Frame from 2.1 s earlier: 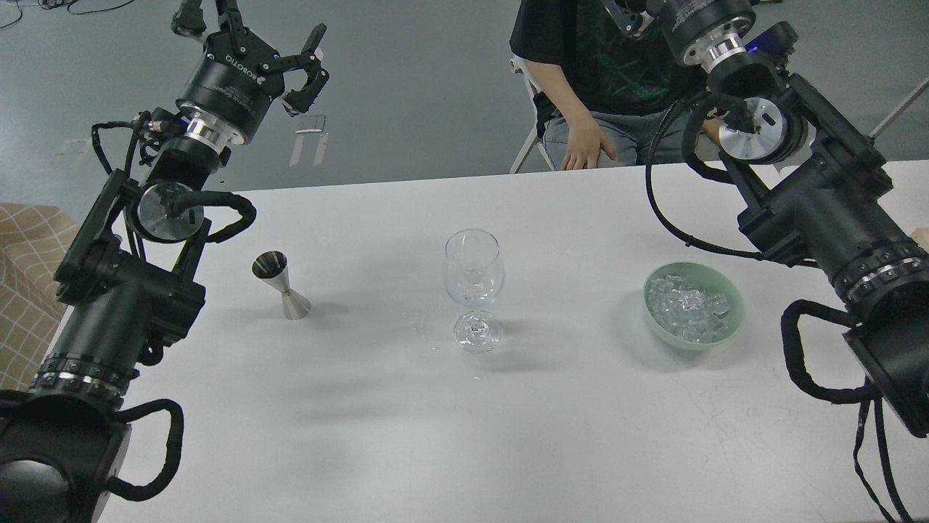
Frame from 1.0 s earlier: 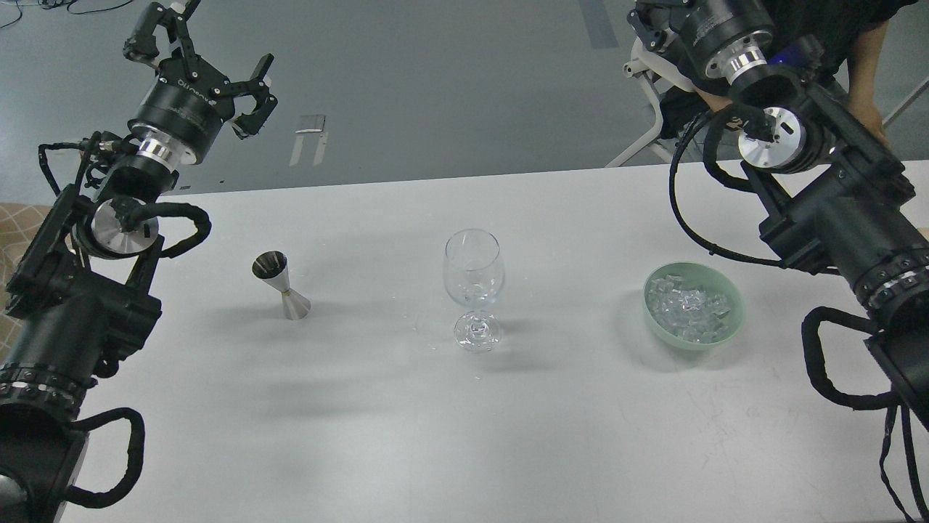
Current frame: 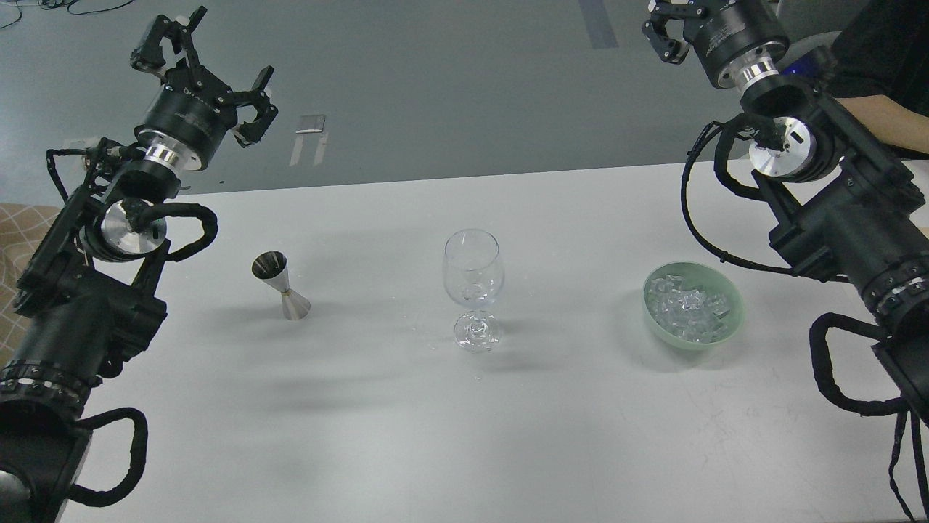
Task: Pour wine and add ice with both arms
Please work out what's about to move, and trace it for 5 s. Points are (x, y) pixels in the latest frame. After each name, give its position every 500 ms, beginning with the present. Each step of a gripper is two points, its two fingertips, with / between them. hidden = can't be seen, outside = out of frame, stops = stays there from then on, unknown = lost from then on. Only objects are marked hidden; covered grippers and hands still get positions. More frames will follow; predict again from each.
robot's left gripper: (201, 11)/(265, 65) (177, 4)/(244, 60) (145, 35)/(216, 88) (149, 31)/(221, 85) (102, 163)/(180, 202) (153, 270)/(228, 296) (207, 284)/(274, 304) (244, 283)/(305, 301) (251, 266)/(309, 285) (261, 262)/(306, 277) (271, 263)/(294, 270)

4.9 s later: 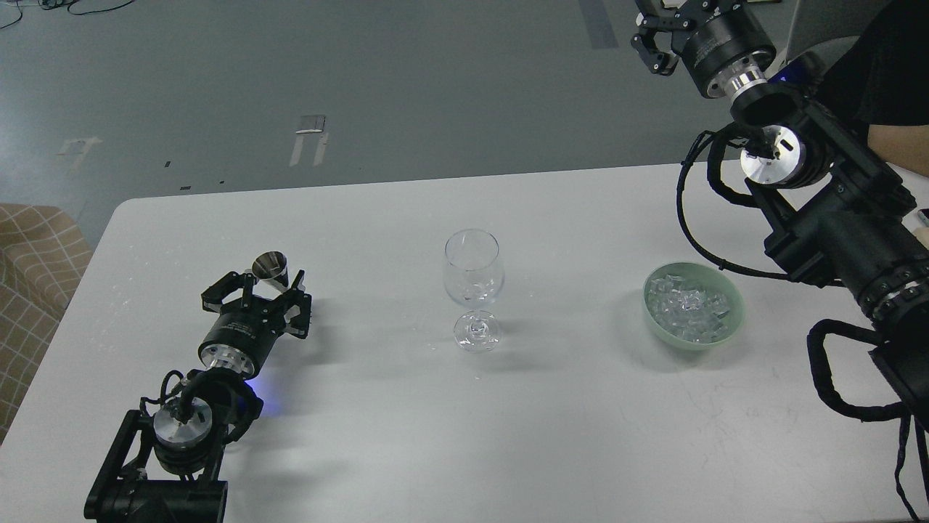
steel jigger: (283, 285) (285, 279) (278, 242) (280, 183) (342, 210) (381, 234) (378, 215) (392, 216) (392, 214) (405, 211) (409, 212)
robot's left gripper: (270, 262)/(294, 270) (283, 263)/(283, 263) (280, 234)/(280, 234) (294, 174)/(294, 174) (368, 204)/(368, 204) (395, 220)/(395, 220) (389, 199)/(389, 199) (403, 203)/(403, 203) (405, 197)/(405, 197) (412, 196)/(412, 196) (417, 198)/(417, 198)
robot's right gripper: outside outside outside outside/(666, 8) outside/(664, 14) stops

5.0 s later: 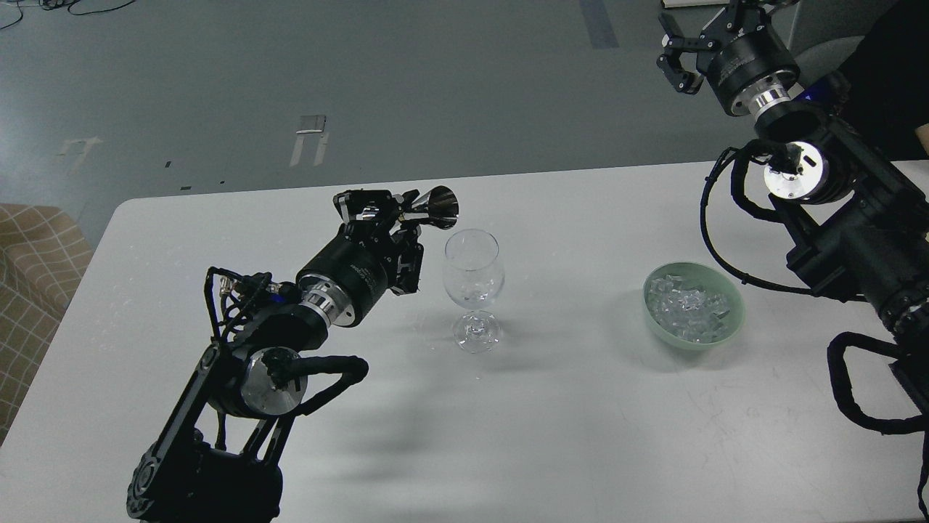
steel jigger: (409, 212) (404, 208) (416, 213) (400, 192) (384, 166) (350, 161) (280, 200) (275, 257) (281, 283) stops
robot's left gripper: (417, 199)/(417, 199) (411, 193)/(411, 193) (423, 195)/(423, 195) (407, 172)/(407, 172) (394, 145)/(394, 145) (368, 144)/(368, 144) (267, 193)/(273, 195) (274, 250)/(290, 255) (267, 265)/(293, 274) (255, 264)/(311, 285) (252, 290)/(308, 315)

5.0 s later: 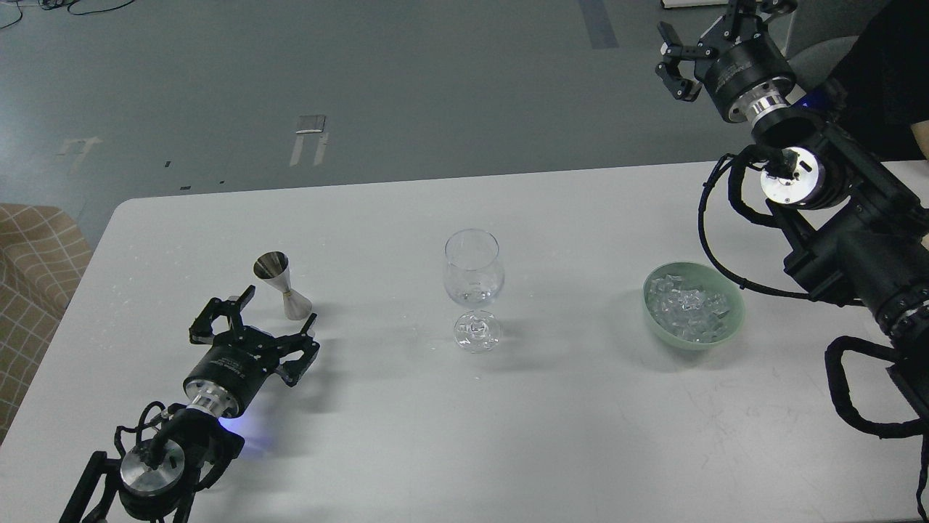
robot's left gripper: (246, 294)/(303, 319) (189, 295)/(251, 319) (58, 186)/(137, 222) (37, 93)/(123, 140) (128, 58)/(198, 111) (177, 62)/(230, 119) (227, 51)/(277, 109) (246, 45)/(295, 104) (271, 48)/(317, 107) (280, 48)/(326, 107) (289, 45)/(335, 104)
robot's right gripper: outside/(665, 26) outside/(669, 27) outside/(682, 21) outside/(677, 32) outside/(675, 34) outside/(660, 38) outside/(680, 31) (775, 38)/(766, 98) (762, 120)/(784, 152) (758, 175)/(795, 189) (735, 233)/(781, 230)

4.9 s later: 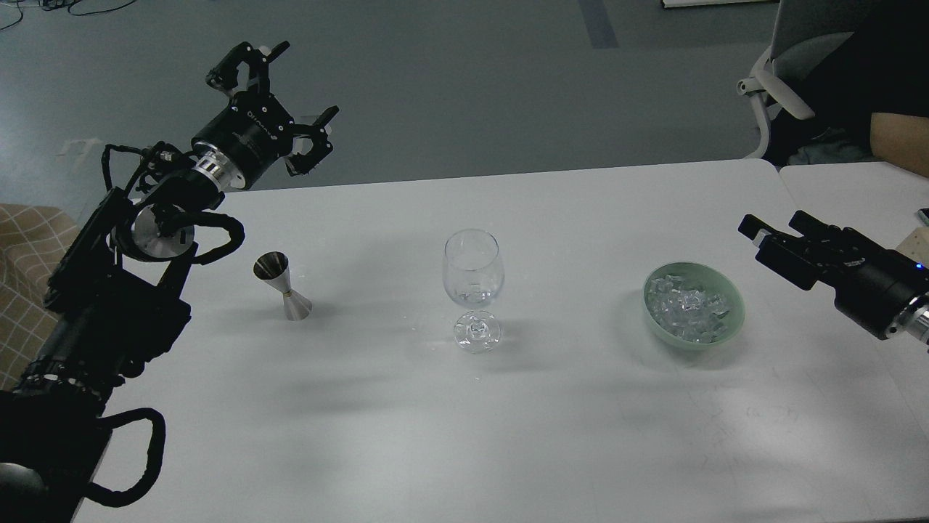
clear ice cube: (685, 298) (685, 298) (685, 298) (685, 298) (685, 298) (685, 298) (685, 298) (687, 297) (691, 294) (711, 262) (696, 187)
robot's right gripper: (741, 230)/(787, 225) (710, 265)/(755, 262) (685, 275)/(723, 269) (670, 288)/(704, 281) (669, 297)/(700, 290) (669, 301)/(698, 293) (669, 303)/(696, 296) (671, 303)/(690, 298) (680, 300)/(686, 298) (704, 256)/(708, 255) (684, 178)/(688, 176)

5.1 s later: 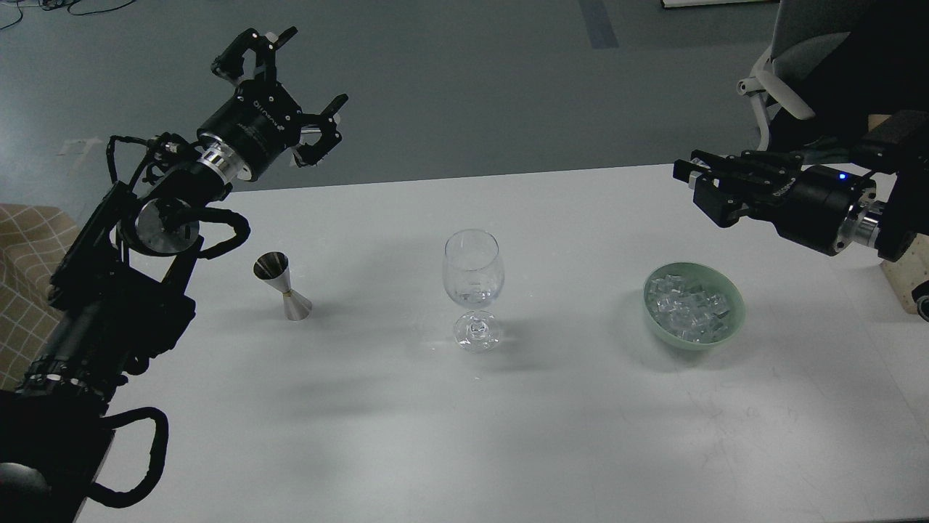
clear ice cube: (691, 169) (603, 135) (537, 183) (475, 229) (476, 244) (475, 258) (475, 276) (475, 293) stops
robot's left gripper: (294, 32)/(341, 93) (294, 32)/(341, 93) (294, 31)/(341, 92) (295, 35)/(342, 95) (295, 30)/(342, 91) (293, 29)/(341, 91) (293, 30)/(341, 91) (292, 29)/(340, 90) (291, 28)/(339, 89) (278, 21)/(330, 81) (247, 22)/(305, 76)
robot's right gripper: (671, 163)/(675, 161) (579, 143)/(583, 139) (488, 188)/(492, 183) (463, 242)/(466, 236) (464, 257)/(470, 246) (454, 260)/(462, 246) (453, 261)/(466, 240) (450, 268)/(472, 231) (463, 164)/(507, 129) outside/(593, 20) outside/(588, 18)

